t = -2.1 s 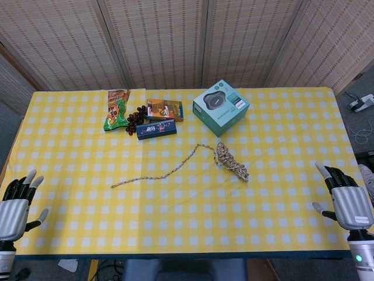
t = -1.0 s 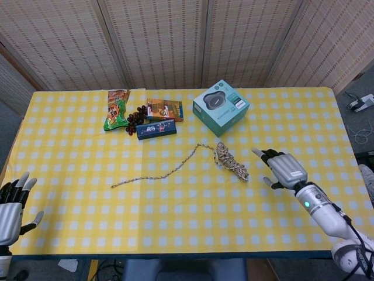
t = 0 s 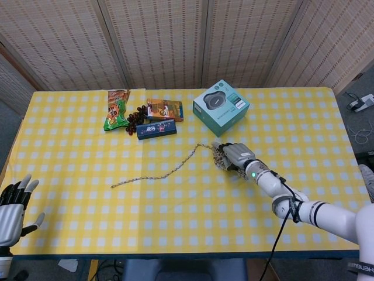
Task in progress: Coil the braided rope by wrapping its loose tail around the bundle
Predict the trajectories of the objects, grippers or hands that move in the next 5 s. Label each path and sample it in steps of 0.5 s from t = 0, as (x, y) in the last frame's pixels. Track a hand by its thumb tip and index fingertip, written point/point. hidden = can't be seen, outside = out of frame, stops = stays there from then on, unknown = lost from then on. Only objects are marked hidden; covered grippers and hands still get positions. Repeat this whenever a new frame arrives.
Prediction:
braided rope bundle: (217, 163) (209, 168) (210, 168) (210, 168) (210, 167) (209, 166) (206, 163) (209, 160) stops
left robot hand: (43, 213)/(38, 180) (43, 215)/(37, 182) (43, 216)/(37, 183) (42, 217)/(36, 184) (43, 217)/(37, 184) (48, 211)/(44, 179) (57, 196)/(56, 166) (81, 182)/(85, 163) (107, 177)/(111, 165) (119, 179)/(121, 170) (126, 182)/(128, 176)
right robot hand: (223, 164)/(213, 143) (222, 173)/(206, 152) (231, 176)/(215, 149) (228, 177)/(218, 155) (226, 177)/(219, 159) (225, 174)/(220, 159) (222, 171)/(218, 157) (226, 166)/(221, 153) (227, 164)/(223, 152) stops

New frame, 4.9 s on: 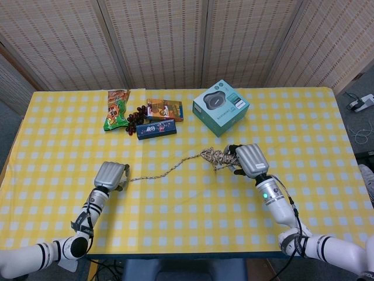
braided rope bundle: (212, 159) (212, 160) (213, 160) (213, 159) (209, 155) (197, 152) (167, 158) (151, 166) (143, 175) (147, 178) (158, 176)
left robot hand: (126, 182)/(127, 176) (129, 182)/(131, 178) (129, 181)/(131, 179) (128, 180)/(130, 177) (121, 173)/(121, 170) (120, 166)/(120, 163) (133, 160)/(134, 156) (153, 153)/(151, 149) (160, 146)/(160, 142) (140, 132)/(140, 129) (110, 135)/(110, 132)
right robot hand: (228, 165)/(224, 153) (229, 166)/(225, 153) (229, 166)/(225, 153) (229, 165)/(225, 152) (225, 160)/(221, 147) (210, 157)/(206, 143) (180, 162)/(175, 149) (160, 171)/(154, 157) (154, 179)/(148, 163) (159, 183)/(148, 169) (171, 183)/(160, 164)

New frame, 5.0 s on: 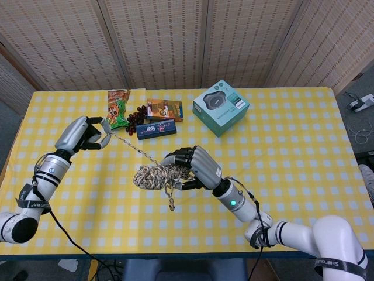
braided rope bundle: (158, 176) (174, 160) (188, 141) (189, 131) (166, 140) (155, 154) (147, 166) (143, 174) (138, 178) (136, 169) (140, 148)
left robot hand: (110, 135)/(110, 132) (95, 146)/(95, 143) (87, 156)/(87, 152) (86, 152)/(86, 149) (117, 158)/(118, 154) (141, 157)/(142, 153) (149, 142)/(150, 138) (139, 124)/(139, 120) (109, 118)/(109, 114) (85, 121)/(85, 118) (70, 132)/(70, 129)
right robot hand: (171, 183)/(160, 164) (182, 167)/(174, 147) (196, 150)/(189, 129) (198, 138)/(196, 120) (178, 146)/(173, 130) (165, 158)/(160, 143) (156, 173)/(149, 157) (148, 181)/(142, 167) (147, 186)/(140, 170) (147, 178)/(141, 159) (148, 158)/(145, 139)

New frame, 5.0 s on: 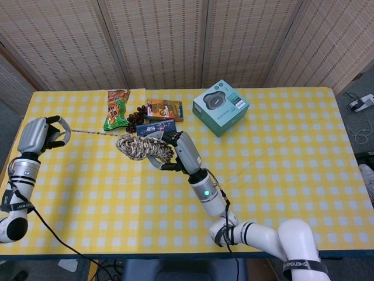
braided rope bundle: (140, 147) (152, 130) (151, 131) (142, 138) (138, 141) (135, 156) (132, 168) (131, 174) (128, 178) (130, 173) (137, 159)
left robot hand: (70, 132)/(69, 129) (74, 138)/(74, 134) (102, 148)/(102, 144) (131, 158)/(132, 154) (137, 158)/(139, 155) (133, 150)/(134, 146) (126, 138)/(127, 134) (118, 128)/(119, 124) (111, 127)/(111, 123) (105, 133)/(105, 129) (105, 142)/(106, 139)
right robot hand: (148, 156)/(145, 138) (161, 141)/(161, 122) (158, 140)/(158, 123) (149, 145)/(148, 129) (143, 149)/(143, 131) (139, 164)/(136, 146) (138, 177)/(134, 157) (138, 184)/(133, 163) (136, 188)/(131, 167) (137, 182)/(135, 161) (142, 170)/(142, 149)

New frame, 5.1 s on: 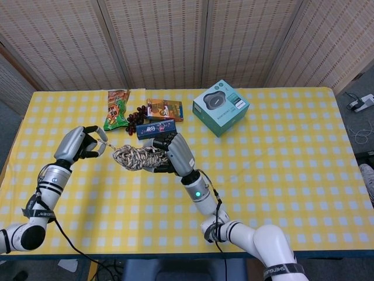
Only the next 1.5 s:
braided rope bundle: (138, 157) (146, 153) (167, 149) (185, 149)
left robot hand: (105, 143)/(106, 140) (103, 160)/(101, 149) (74, 159)/(69, 125) (48, 166)/(40, 132)
right robot hand: (143, 168)/(143, 147) (149, 164)/(150, 143) (170, 158)/(171, 138) (188, 158)/(189, 139)

